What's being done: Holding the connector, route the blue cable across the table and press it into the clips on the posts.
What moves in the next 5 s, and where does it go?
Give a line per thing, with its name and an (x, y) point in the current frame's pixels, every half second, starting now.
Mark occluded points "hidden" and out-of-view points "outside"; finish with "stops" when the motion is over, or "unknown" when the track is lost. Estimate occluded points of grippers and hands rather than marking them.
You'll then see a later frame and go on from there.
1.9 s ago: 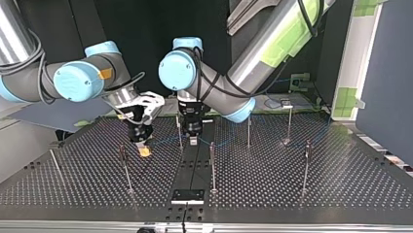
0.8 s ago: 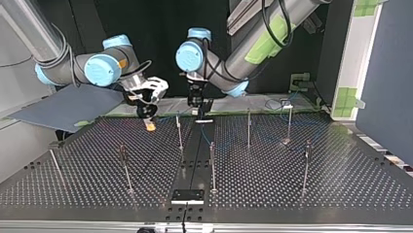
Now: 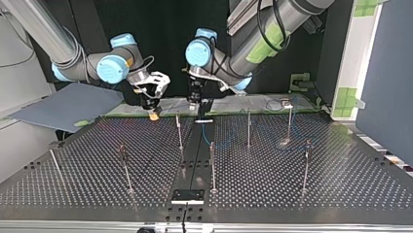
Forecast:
blue cable with connector: (242, 119) (241, 120) (239, 120) (237, 121) (235, 123) (234, 124) stops
robot's left gripper: (192, 109) (193, 114) (191, 115) (192, 121) (197, 131) (196, 128) (188, 120) (175, 108) (165, 101) (162, 103) (158, 115)
robot's right gripper: (157, 113) (151, 116) (148, 117) (146, 118) (140, 126) (138, 128) (132, 125) (126, 123) (123, 124) stops

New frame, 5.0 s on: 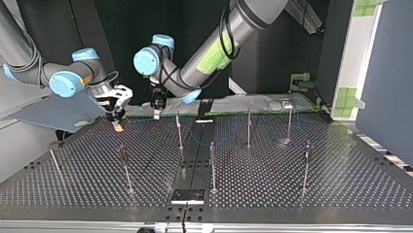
blue cable with connector: (231, 125) (231, 125) (231, 125) (231, 126) (229, 129) (227, 131) (225, 133) (223, 135) (221, 136) stops
robot's left gripper: (158, 115) (158, 120) (156, 120) (154, 122) (150, 129) (146, 131) (141, 135) (139, 148) (146, 160) (149, 163) (143, 158)
robot's right gripper: (122, 124) (123, 124) (123, 124) (123, 125) (110, 139) (100, 147) (96, 153) (96, 156) (92, 159) (85, 161) (83, 161)

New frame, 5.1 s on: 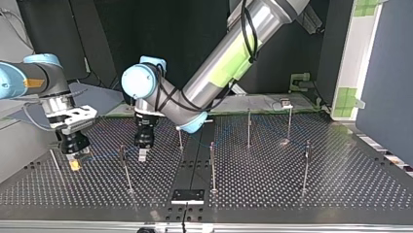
robot's left gripper: (143, 156) (146, 147) (139, 138) (136, 138) (141, 142) (141, 136) (152, 125) (161, 114) (170, 104) (179, 94) (188, 83)

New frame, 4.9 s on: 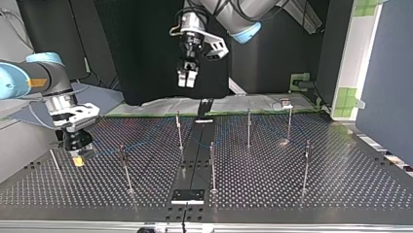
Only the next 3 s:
robot's left gripper: (186, 85) (194, 76) (203, 66) (212, 56) stops

